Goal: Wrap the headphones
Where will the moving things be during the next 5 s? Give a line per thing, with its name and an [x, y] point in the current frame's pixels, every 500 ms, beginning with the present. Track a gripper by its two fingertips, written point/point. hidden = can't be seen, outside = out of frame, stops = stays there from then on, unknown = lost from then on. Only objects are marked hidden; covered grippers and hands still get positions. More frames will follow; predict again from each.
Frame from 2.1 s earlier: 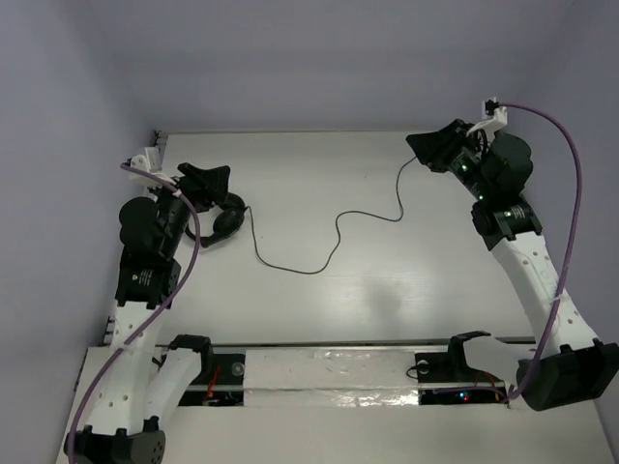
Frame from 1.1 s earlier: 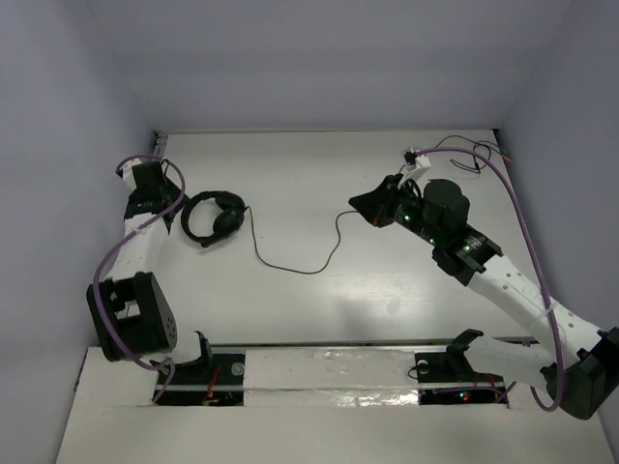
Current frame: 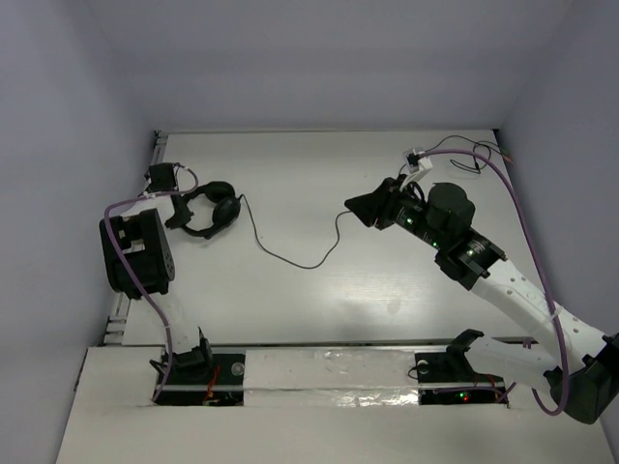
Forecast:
black wired headphones: [210, 210] [274, 174] [272, 127] [278, 110] [273, 92] [261, 85] [238, 101] [245, 133] [284, 162] [309, 191] [316, 201]
robot's left gripper: [182, 225]/[185, 224] [241, 178]/[244, 178] [245, 126]/[249, 125] [250, 110]/[253, 109] [246, 80]/[249, 80] [230, 64]/[233, 63] [215, 111]/[217, 109] [224, 150]/[226, 147] [245, 168]/[248, 167] [276, 193]/[279, 193] [285, 200]/[288, 199]
robot's right gripper: [345, 201]/[352, 198] [336, 207]/[336, 207] [316, 217]/[330, 205] [311, 209]/[327, 197] [311, 212]/[322, 204] [315, 212]/[319, 208] [329, 226]/[329, 226] [331, 247]/[331, 247] [307, 228]/[307, 228] [333, 188]/[333, 188] [350, 156]/[350, 156]

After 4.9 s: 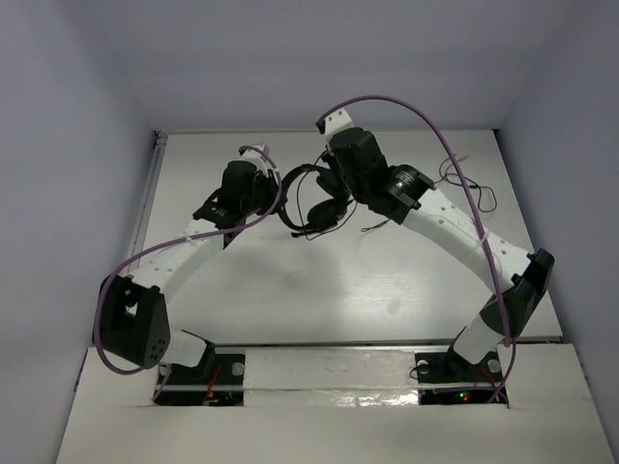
black wired headphones: [315, 200] [321, 204] [320, 191] [317, 183] [314, 174] [304, 157] [282, 125] [269, 109] [256, 103] [241, 115] [246, 134]
robot's left gripper: [283, 198]/[286, 198] [291, 200]/[294, 200] [291, 187]/[294, 187] [294, 183]/[297, 184] [290, 165]/[293, 165] [286, 153]/[288, 152] [265, 121]/[267, 120] [249, 101]/[251, 101] [233, 95]/[236, 94] [209, 120]/[212, 118] [209, 149]/[212, 147]
robot's right gripper: [348, 162]/[348, 162] [361, 153]/[361, 153] [361, 169]/[361, 169] [348, 179]/[348, 179] [325, 194]/[330, 192] [308, 199]/[315, 192] [305, 216]/[314, 210] [304, 226]/[313, 221] [315, 226]/[315, 226] [312, 247]/[312, 247] [322, 233]/[322, 233]

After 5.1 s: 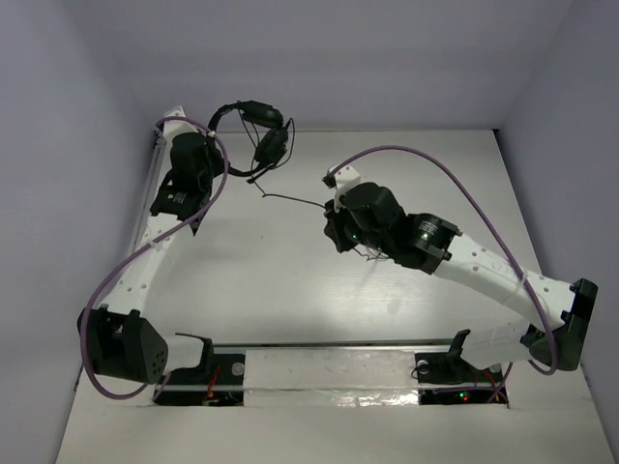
black wired headphones: [250, 140] [288, 168] [296, 183] [304, 197] [319, 206] [326, 192] [327, 182] [322, 164] [306, 129] [296, 109] [287, 103]
robot's left gripper: [215, 153]/[219, 151] [247, 173]/[251, 172] [261, 187]/[264, 186] [267, 197]/[271, 196] [283, 205]/[287, 205] [294, 188]/[297, 188] [291, 176]/[295, 176] [292, 159]/[295, 159] [262, 114]/[266, 114] [262, 105]/[266, 104] [251, 95]/[255, 94]
robot's right gripper: [326, 228]/[326, 228] [328, 197]/[328, 197] [335, 160]/[335, 160] [339, 138]/[339, 138] [344, 132]/[344, 132] [347, 163]/[347, 163] [348, 164]/[350, 164] [327, 171]/[332, 169] [324, 198]/[331, 195] [321, 210]/[328, 207] [320, 221]/[320, 221]

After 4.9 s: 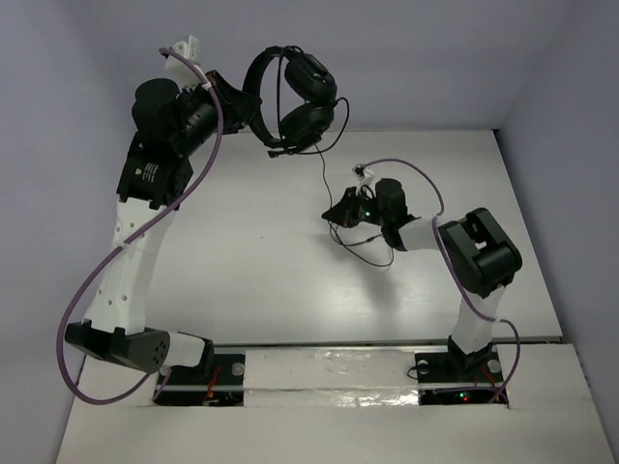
black wired headphones: [291, 101] [269, 113] [265, 124] [273, 135] [296, 164] [301, 186] [314, 198] [315, 194] [316, 177] [313, 150] [302, 140]
robot's left gripper: [255, 98]/[259, 97] [227, 118]/[231, 116] [225, 131]/[229, 130] [234, 141]/[238, 140] [266, 162]/[270, 162] [260, 179]/[264, 180] [281, 187]/[284, 188] [283, 184]/[287, 185] [284, 160]/[288, 162] [283, 138]/[287, 140] [272, 132]/[275, 133]
robot's right gripper: [322, 215]/[322, 215] [310, 248]/[310, 248] [324, 239]/[324, 239] [323, 232]/[323, 232] [321, 181]/[321, 181] [343, 153]/[343, 153] [339, 154]/[339, 154] [352, 162]/[352, 162] [336, 171]/[342, 169] [320, 184]/[327, 181] [342, 187]/[343, 187]

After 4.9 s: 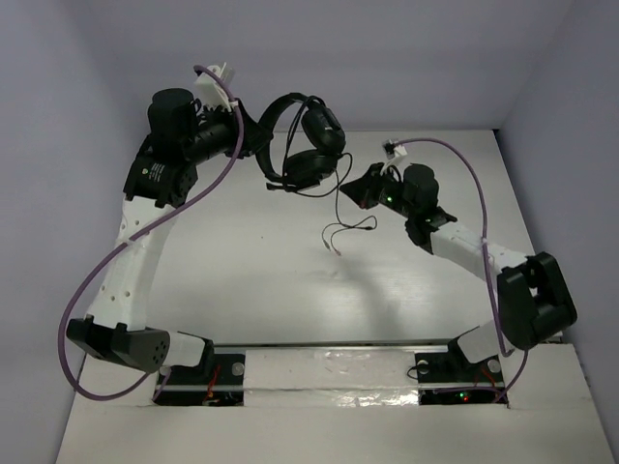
black wired headphones: [302, 142] [304, 134] [304, 124] stops
robot's left gripper: [270, 133]/[274, 134] [271, 126]/[274, 126] [269, 106]/[273, 106] [274, 110]/[277, 111] [274, 112]/[277, 112] [276, 113]/[279, 113] [276, 113]/[279, 114] [274, 108]/[278, 108] [277, 109]/[280, 109] stops
robot's right gripper: [339, 187]/[339, 187] [368, 175]/[369, 175] [342, 180]/[356, 181] [330, 199]/[330, 199] [332, 194]/[335, 192] [333, 193]/[347, 185] [317, 193]/[317, 193] [308, 218]/[321, 205] [312, 191]/[328, 183] [299, 199]/[313, 189] [289, 198]/[294, 194]

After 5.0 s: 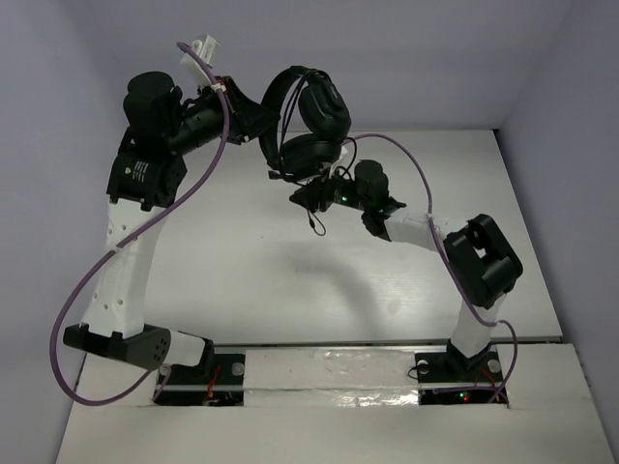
black wired headphones: [305, 124] [299, 95] [284, 61] [240, 66] [238, 98] [282, 144] [309, 181] [326, 208] [330, 213] [320, 190] [314, 165]
robot's left gripper: [276, 113]/[279, 113] [263, 83]/[267, 83] [243, 61]/[247, 60] [190, 66]/[194, 64] [195, 107]/[199, 105] [245, 146]/[249, 145] [275, 183]/[279, 183] [294, 202]/[297, 202] [293, 201]/[297, 202] [295, 187]/[298, 187] [286, 160]/[289, 160]
robot's right gripper: [289, 198]/[294, 194] [303, 219]/[303, 219] [314, 241]/[314, 241] [303, 292]/[303, 292] [307, 293]/[307, 293] [326, 231]/[326, 231] [361, 143]/[361, 143] [354, 104]/[354, 104] [385, 110]/[385, 110] [384, 158]/[384, 158] [358, 186]/[358, 186]

